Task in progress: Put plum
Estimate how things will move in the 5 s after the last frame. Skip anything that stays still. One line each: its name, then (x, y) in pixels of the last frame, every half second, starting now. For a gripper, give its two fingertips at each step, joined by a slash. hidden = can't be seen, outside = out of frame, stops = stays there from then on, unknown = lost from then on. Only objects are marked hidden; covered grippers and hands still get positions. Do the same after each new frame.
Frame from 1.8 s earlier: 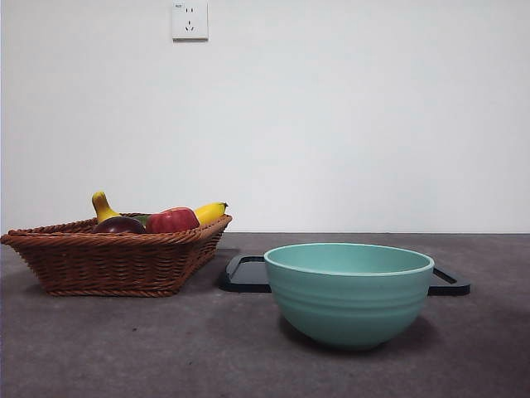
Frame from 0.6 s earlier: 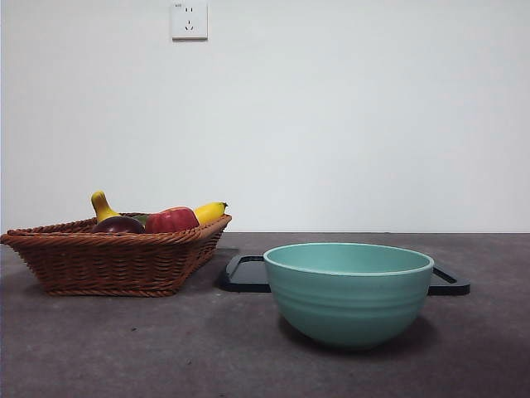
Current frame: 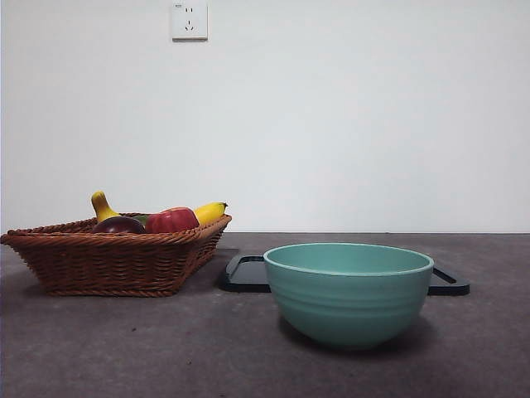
dark purple plum: (119, 242) (119, 242) (119, 242) (119, 242) (119, 242) (119, 242) (119, 242) (119, 242) (118, 243) (151, 127) (293, 135)
left gripper: outside outside outside outside outside (62, 119)/(117, 94) (91, 209)/(145, 202) (101, 252)/(151, 248) (101, 255)/(144, 252) (138, 140)/(182, 143) (280, 152)/(332, 148)

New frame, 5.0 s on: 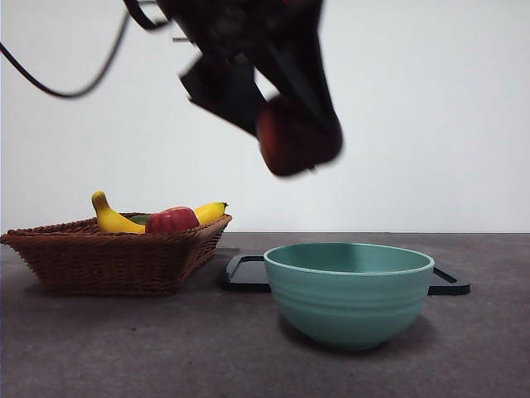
dark purple plum: (299, 135) (322, 214) (342, 278) (346, 283) (349, 283) (349, 283) (349, 283) (349, 283) (349, 283) (351, 280) (331, 218)
teal bowl: (349, 294) (347, 295) (346, 295) (346, 295) (347, 295) (347, 295) (347, 295) (347, 295) (347, 295) (349, 292) (330, 226)
left gripper: (286, 153)/(339, 148) (310, 231)/(363, 231) (330, 294)/(384, 296) (305, 209)/(362, 198) (200, 68)/(245, 28) (91, 70)/(124, 4) (66, 97)/(99, 11) stops
right gripper: outside outside outside outside outside outside outside (435, 146)/(487, 185) (382, 265)/(421, 269) (389, 272)/(402, 272) (367, 213)/(376, 213)

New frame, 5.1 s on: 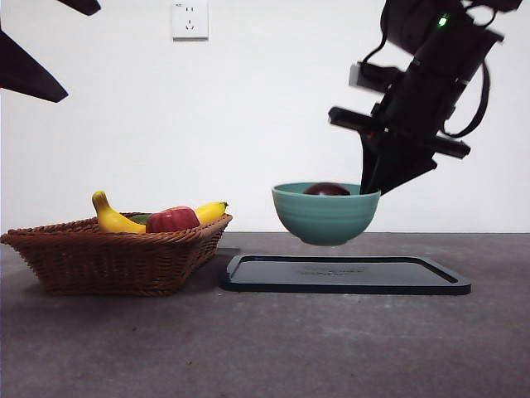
dark purple plum: (327, 206) (330, 236) (330, 244) stops
teal bowl: (326, 213) (330, 243) (329, 250) stops
left gripper: (66, 97)/(99, 11) (66, 98)/(99, 11) (65, 98)/(99, 11) (66, 97)/(99, 11) (66, 97)/(99, 11) (66, 97)/(99, 11) (122, 76)/(163, 2) (248, 85)/(295, 39) (285, 180)/(335, 160) (307, 235)/(357, 228) (307, 243)/(356, 238)
right gripper: (363, 201)/(370, 201) (366, 232)/(373, 233) (371, 149)/(394, 154) (433, 31)/(461, 49) (493, 37)/(517, 63) (508, 47)/(528, 75) (508, 48)/(528, 75) (509, 48)/(528, 76) (513, 52)/(528, 80) stops

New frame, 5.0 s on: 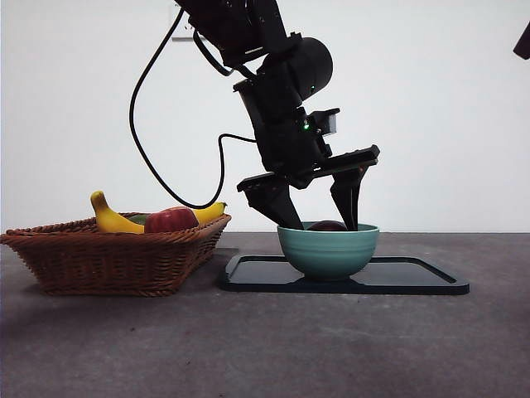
dark purple plum: (330, 244) (330, 244) (328, 244) (332, 203) (314, 53) hidden hidden hidden (104, 44) (116, 174) (121, 235)
left gripper: (307, 244)/(356, 239) (309, 244)/(358, 240) (310, 249)/(352, 245) (316, 205)/(355, 202) (297, 57)/(338, 49) outside outside outside (85, 48)/(133, 40) (98, 175)/(145, 171) (100, 241)/(149, 238)

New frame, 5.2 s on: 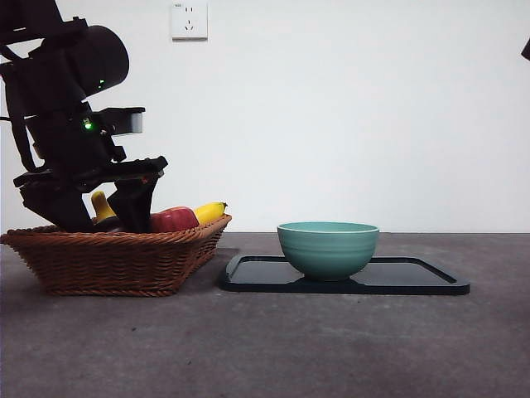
teal bowl: (329, 250) (329, 250) (329, 250) (329, 250) (329, 250) (329, 250) (329, 248) (330, 190) (371, 34) (364, 161) (352, 265)
left gripper: (98, 250)/(149, 247) (93, 194)/(147, 189) (85, 85)/(130, 45) (65, 54)/(100, 0) stops
right gripper: (523, 56)/(528, 84) (523, 56)/(528, 84) (523, 56)/(528, 84) (510, 56)/(528, 85) (445, 78)/(482, 104) (372, 152)/(409, 167) (352, 241)/(381, 250) (367, 184)/(374, 185) (421, 35)/(431, 36) (404, 146)/(419, 149) (386, 250)/(400, 252)

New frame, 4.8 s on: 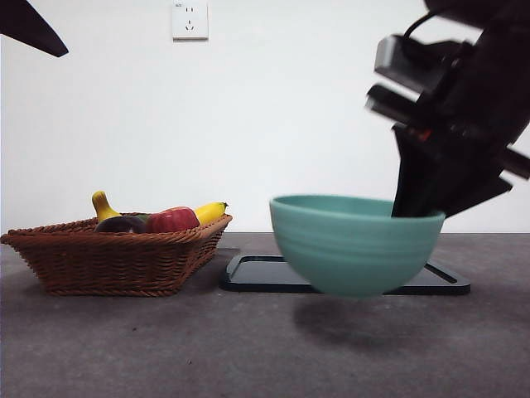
teal bowl: (357, 245) (343, 298) stops
left gripper: (66, 54)/(101, 0) (66, 54)/(101, 0) (66, 54)/(101, 0) (66, 53)/(101, 0) (67, 51)/(101, 0) (76, 34)/(94, 9) (80, 9)/(87, 5) outside outside outside outside
right gripper: (390, 232)/(404, 235) (378, 280)/(394, 281) (369, 236)/(408, 245) (419, 64)/(454, 87) (488, 41)/(508, 67) (502, 14)/(511, 29) (492, 3)/(498, 10) stops

